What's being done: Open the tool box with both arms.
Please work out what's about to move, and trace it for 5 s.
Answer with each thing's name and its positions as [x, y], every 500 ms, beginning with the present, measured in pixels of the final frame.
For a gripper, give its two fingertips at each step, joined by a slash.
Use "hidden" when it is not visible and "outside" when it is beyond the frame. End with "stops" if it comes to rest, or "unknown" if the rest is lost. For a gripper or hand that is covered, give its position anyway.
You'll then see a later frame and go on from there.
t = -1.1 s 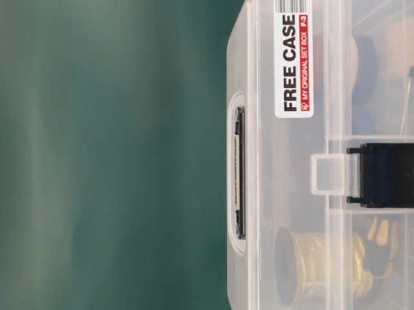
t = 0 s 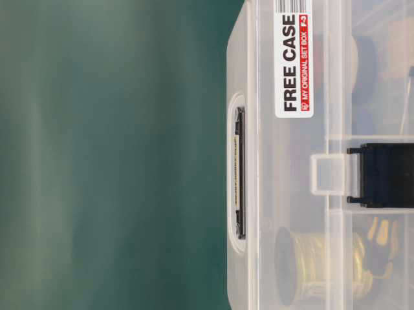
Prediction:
translucent plastic toolbox lid: [278, 169] [278, 170] [279, 170] [273, 169] [239, 168] [219, 167] [208, 168] [203, 169] [202, 170] [217, 171] [225, 171]
right gripper: outside outside outside outside outside outside [195, 23]/[186, 27] [189, 28]/[180, 32] [179, 36]/[170, 39] [186, 43]/[178, 46] [191, 35]/[184, 39]

